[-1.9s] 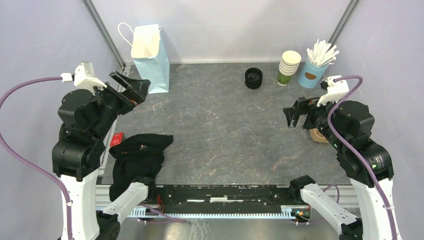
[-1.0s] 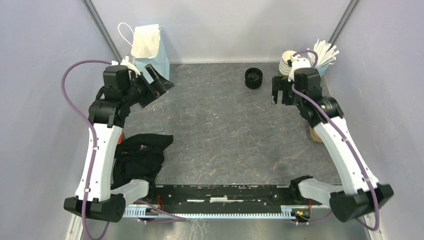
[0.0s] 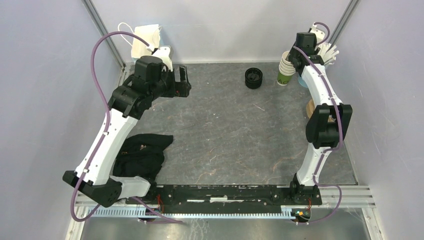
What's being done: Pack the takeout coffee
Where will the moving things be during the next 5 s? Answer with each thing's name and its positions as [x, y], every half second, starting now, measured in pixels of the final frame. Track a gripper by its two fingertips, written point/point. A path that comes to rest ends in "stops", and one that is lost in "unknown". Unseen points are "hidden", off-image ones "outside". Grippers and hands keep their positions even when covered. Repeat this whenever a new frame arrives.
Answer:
green paper cup: [289, 64] [289, 64] [289, 64] [289, 64] [289, 61] [293, 50] [271, 63] [238, 125] [233, 145] [238, 146] [243, 145]
robot's left gripper: [169, 85]/[190, 86] [170, 82]/[191, 83] [170, 82]/[191, 83] [170, 81]/[191, 82] [170, 81]/[191, 82] [171, 82]/[192, 83] [175, 86]/[196, 89] [181, 88]/[201, 93] [182, 89]/[203, 93] stops
robot's right gripper: [293, 57]/[303, 62] [298, 55]/[305, 59] [300, 59]/[302, 60] [301, 60]/[301, 60] [301, 58]/[301, 58] [305, 49]/[305, 49] [293, 48]/[293, 48] [233, 126]/[233, 126] [234, 138]/[234, 138] [245, 134]/[245, 134] [248, 135]/[254, 132]

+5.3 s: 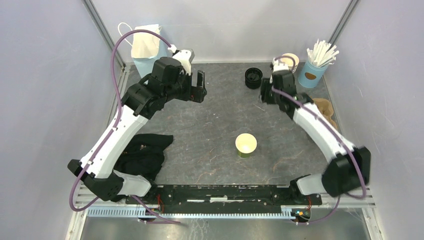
black cup lid: [254, 76] [254, 76] [254, 76] [254, 76] [254, 75] [254, 75] [254, 74] [254, 72] [252, 77] [246, 100] [244, 111]
robot's left gripper: [185, 87]/[206, 92] [179, 84]/[200, 88] [178, 83]/[199, 89] [179, 82]/[200, 88] [179, 82]/[200, 88] [178, 82]/[199, 87] [177, 82]/[199, 87] [178, 81]/[199, 86] [184, 86]/[204, 91] [209, 88]/[225, 83] [227, 112]/[240, 109]
robot's right gripper: [260, 96]/[271, 96] [257, 73]/[267, 74] [259, 70]/[266, 71] [261, 71]/[265, 71] [262, 73]/[265, 73] [262, 73]/[265, 73] [262, 72]/[263, 72] [263, 69]/[264, 69] [263, 74]/[263, 74] [248, 94]/[248, 94] [250, 105]/[250, 105]

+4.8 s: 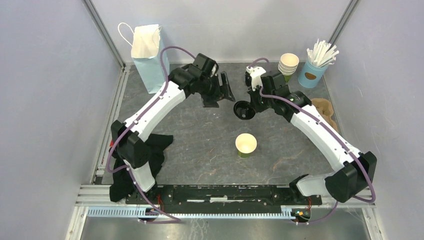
black cup lid: [244, 110] [244, 111] [243, 112] [243, 113] [224, 88] [223, 67] stops
robot's left gripper: [220, 106]/[235, 100] [230, 114]/[240, 112] [231, 112]/[237, 111] [232, 111]/[234, 111] [217, 95]/[218, 93] [221, 74]/[221, 73] stops
robot's right gripper: [251, 104]/[251, 104] [250, 106]/[250, 106] [250, 107]/[250, 107] [248, 108]/[255, 104] [250, 84]/[264, 76] [234, 90]/[236, 80] [228, 80]/[228, 73] [225, 75]/[226, 69] [227, 77]/[229, 70] [225, 75]/[227, 70] [225, 73]/[225, 69]

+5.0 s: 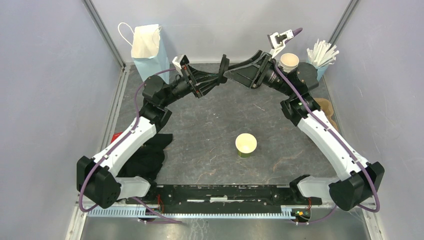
black cup lid: [224, 69] [225, 70] [249, 112] [251, 137] [246, 143] stops
robot's left gripper: [223, 77]/[222, 75] [224, 80]/[221, 75] [204, 115]/[211, 101] [208, 130]/[219, 117] [198, 127]/[208, 113] [194, 127]/[204, 114] [194, 127]/[204, 115] [194, 127]/[204, 114] [195, 126]/[205, 114] [208, 129]/[219, 120] [231, 141]/[242, 135]
robot's right gripper: [225, 73]/[225, 69] [225, 73]/[227, 69] [247, 115]/[257, 109] [246, 140]/[258, 130] [240, 145]/[250, 134] [240, 145]/[251, 135] [240, 145]/[251, 135] [241, 147]/[252, 137] [240, 146]/[253, 135] [246, 133]/[261, 126] [255, 140]/[263, 141]

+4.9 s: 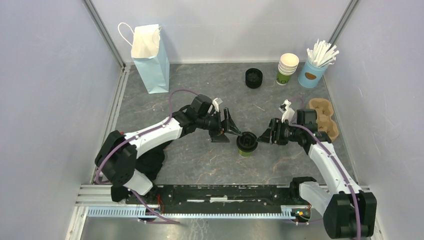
green paper cup: [246, 145] [246, 145] [246, 145] [246, 145] [245, 146] [245, 146] [244, 146] [239, 148] [236, 149] [234, 148] [232, 147]
black cup lid: [247, 141] [247, 142] [247, 143] [247, 143] [246, 143] [245, 143] [245, 143] [240, 146] [236, 146] [234, 145] [233, 144]
robot's left gripper: [230, 141]/[241, 134] [233, 142]/[242, 138] [235, 142]/[241, 139] [233, 144]/[241, 139] [227, 141]/[237, 134] [228, 142]/[236, 138] [229, 145]/[234, 143] [224, 150]/[230, 147] [219, 145]/[231, 140] [226, 142]/[234, 140] [220, 146]/[229, 142]
robot's right gripper: [256, 139]/[264, 140] [255, 137]/[260, 137] [254, 143]/[257, 143] [254, 142]/[257, 142] [252, 142]/[255, 142] [252, 142]/[254, 142] [251, 142]/[254, 143] [245, 142]/[248, 141] [241, 142]/[244, 141] [239, 141]/[242, 139] [235, 131]/[244, 128]

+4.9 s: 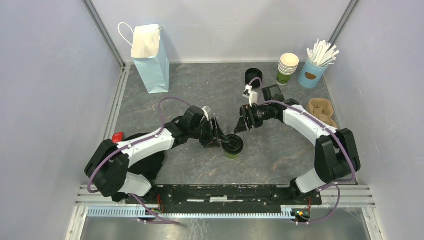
robot's left gripper: [220, 146]/[229, 142] [218, 146]/[228, 141] [219, 147]/[227, 142] [218, 149]/[225, 145] [215, 144]/[223, 138] [214, 149]/[220, 144] [216, 148]/[221, 145] [219, 148]/[223, 145] [213, 144]/[222, 140] [218, 145]/[226, 141] [201, 122]/[217, 117]
robot's right gripper: [235, 132]/[243, 129] [240, 144]/[248, 144] [239, 147]/[244, 147] [239, 147]/[244, 147] [238, 146]/[243, 145] [237, 146]/[242, 145] [238, 147]/[243, 146] [240, 148]/[244, 148] [239, 147]/[244, 147] [238, 142]/[246, 141] [234, 140]/[246, 131]

